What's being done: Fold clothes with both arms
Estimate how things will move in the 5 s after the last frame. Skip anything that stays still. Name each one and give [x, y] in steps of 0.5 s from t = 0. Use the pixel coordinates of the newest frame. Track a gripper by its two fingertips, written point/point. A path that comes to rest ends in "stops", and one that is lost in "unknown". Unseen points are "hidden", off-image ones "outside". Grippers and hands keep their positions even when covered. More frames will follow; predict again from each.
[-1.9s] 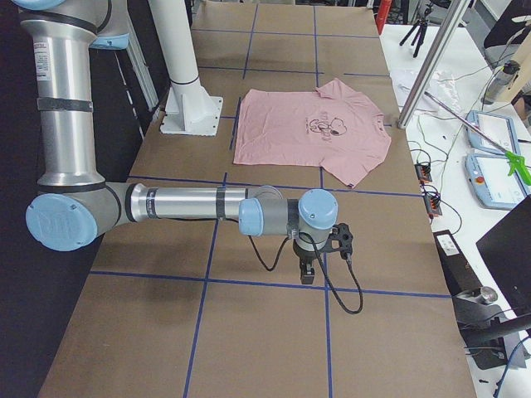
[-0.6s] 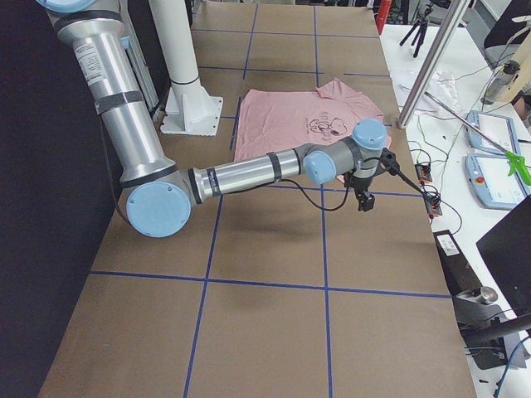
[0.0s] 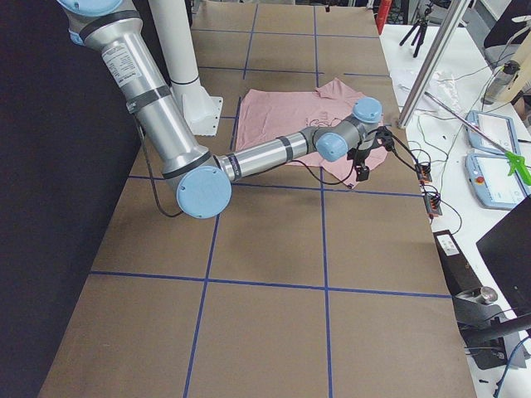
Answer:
robot's left gripper: [335, 7]/[327, 13] [333, 13]/[328, 19] [332, 14]/[326, 19] [332, 13]/[327, 18] [332, 13]/[326, 18] [331, 13]/[326, 18] [331, 13]/[326, 18] [331, 14]/[326, 18] [331, 14]/[326, 18] [332, 15]/[327, 20] [333, 40]/[333, 46]
robot's right gripper: [350, 161]/[359, 180] [345, 161]/[349, 180] [354, 170]/[358, 187] [351, 175]/[356, 191] [350, 178]/[354, 191] [352, 185]/[352, 185] [354, 169]/[354, 170] [353, 136]/[353, 136] [352, 123]/[352, 124] [348, 112]/[353, 126] [342, 100]/[341, 115]

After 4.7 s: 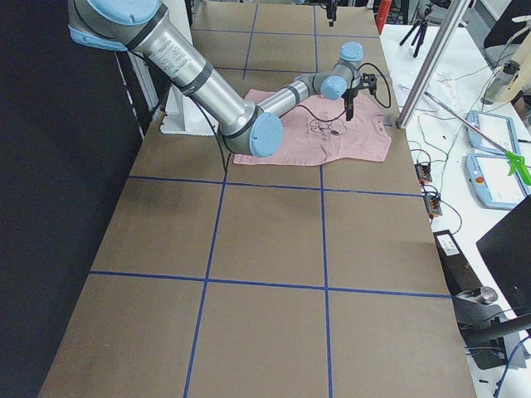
robot's left gripper: [333, 22]/[330, 27] [334, 51]/[335, 58] [334, 69]/[335, 77] [335, 75]/[336, 82] [336, 79]/[336, 83] [337, 81]/[337, 81] [339, 85]/[339, 85] [345, 98]/[345, 98] [341, 101]/[343, 104] [326, 91]/[329, 97] [309, 69]/[310, 76]
robot's right gripper: [346, 105]/[348, 121] [340, 100]/[339, 114] [337, 108]/[337, 123] [337, 112]/[338, 128] [338, 113]/[338, 130] [338, 114]/[338, 130] [338, 114]/[338, 130] [336, 113]/[336, 129] [335, 114]/[336, 130] [321, 121]/[322, 139] [292, 135]/[290, 153]

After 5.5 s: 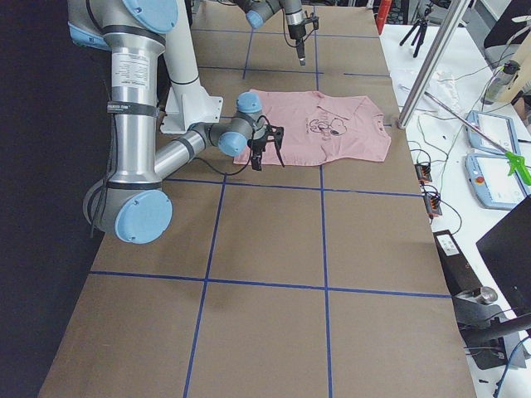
robot's left gripper: [303, 60]/[303, 67] [302, 59]/[302, 65] [302, 59]/[302, 65] [302, 59]/[302, 65] [302, 59]/[302, 65] [303, 59]/[302, 65] [302, 59]/[302, 65] [284, 69]/[287, 77] [255, 84]/[261, 93] [248, 86]/[254, 96] [245, 88]/[251, 98]
robot's right gripper: [264, 152]/[260, 170] [247, 152]/[244, 169] [240, 154]/[237, 170] [239, 153]/[237, 168] [239, 155]/[237, 165] [238, 158]/[238, 162] [239, 159]/[239, 159] [241, 153]/[241, 153] [245, 150]/[245, 150] [246, 147]/[246, 147] [247, 145]/[247, 146]

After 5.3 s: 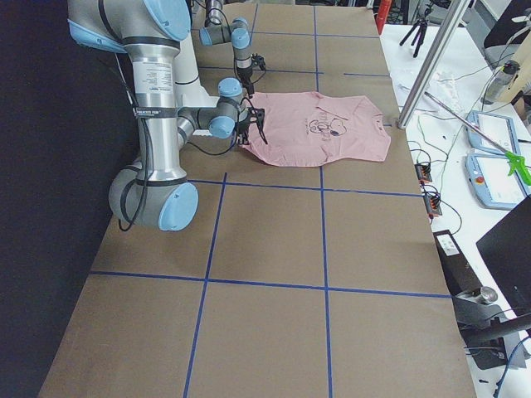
pink t-shirt: [313, 129] [313, 129] [313, 128] [310, 126] [307, 124] [306, 123] [306, 123] [307, 123] [310, 124] [317, 122] [323, 121]
robot's left gripper: [245, 89]/[250, 99] [245, 92]/[249, 99] [247, 96]/[247, 96] [248, 91]/[248, 91] [246, 81]/[246, 81] [234, 69]/[234, 69] [239, 67]/[239, 67] [270, 65]/[270, 65] [302, 66]/[302, 66] [326, 73]/[326, 73] [333, 76]/[333, 77]
robot's right gripper: [247, 144]/[247, 144] [248, 142]/[248, 143] [248, 142]/[248, 142] [248, 140]/[248, 140] [239, 134]/[239, 134] [224, 127]/[224, 128] [237, 120]/[237, 120] [276, 118]/[276, 118] [312, 123]/[312, 123] [342, 125]/[342, 125] [366, 125]/[366, 125]

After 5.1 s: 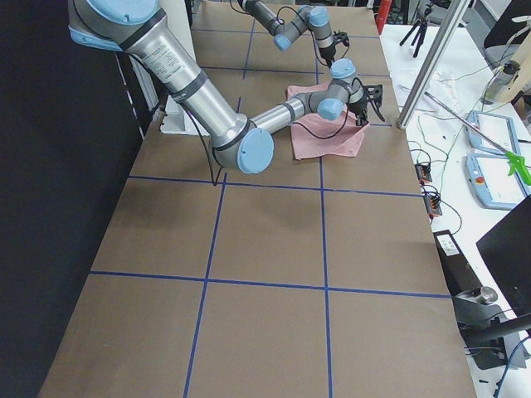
pink t-shirt: [324, 121] [325, 122] [325, 122] [325, 123] [325, 123] [325, 123] [326, 124] [326, 124] [326, 124] [323, 125] [317, 130]
robot's left gripper: [335, 77]/[335, 77] [338, 79]/[338, 79] [338, 80]/[339, 80] [337, 81]/[337, 81] [337, 80]/[338, 82] [334, 75]/[339, 84] [332, 70]/[337, 79] [331, 68]/[336, 76] stops
robot's right gripper: [367, 125]/[367, 126] [367, 131]/[367, 132] [359, 135]/[359, 135] [357, 141]/[357, 142] [357, 142]/[357, 143] [353, 139]/[354, 151] [331, 132]/[331, 148] [310, 139]/[307, 154] [303, 148]/[301, 162] [299, 149]/[297, 162] [297, 156]/[296, 159]

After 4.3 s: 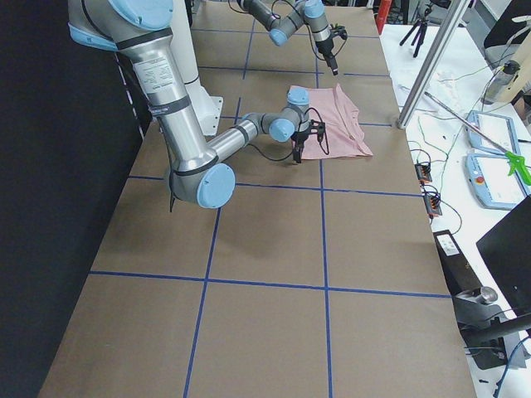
pink t-shirt: [326, 124] [320, 128] [314, 132] [307, 137] [274, 151] [269, 153] stops
robot's left gripper: [330, 68]/[335, 76] [328, 67]/[334, 75] [327, 67]/[332, 75] [325, 69]/[330, 77] [320, 72]/[325, 80] [303, 81]/[309, 88] [275, 96]/[283, 104] [263, 102]/[271, 111] [264, 104]/[272, 112] [267, 108]/[270, 111] [271, 107]/[271, 107]
robot's right gripper: [301, 149]/[298, 162] [298, 152]/[296, 161] [296, 157]/[296, 157] [266, 162]/[266, 163] [213, 158]/[213, 159] [208, 138]/[203, 151] [233, 123]/[226, 140] [243, 115]/[237, 133] stops

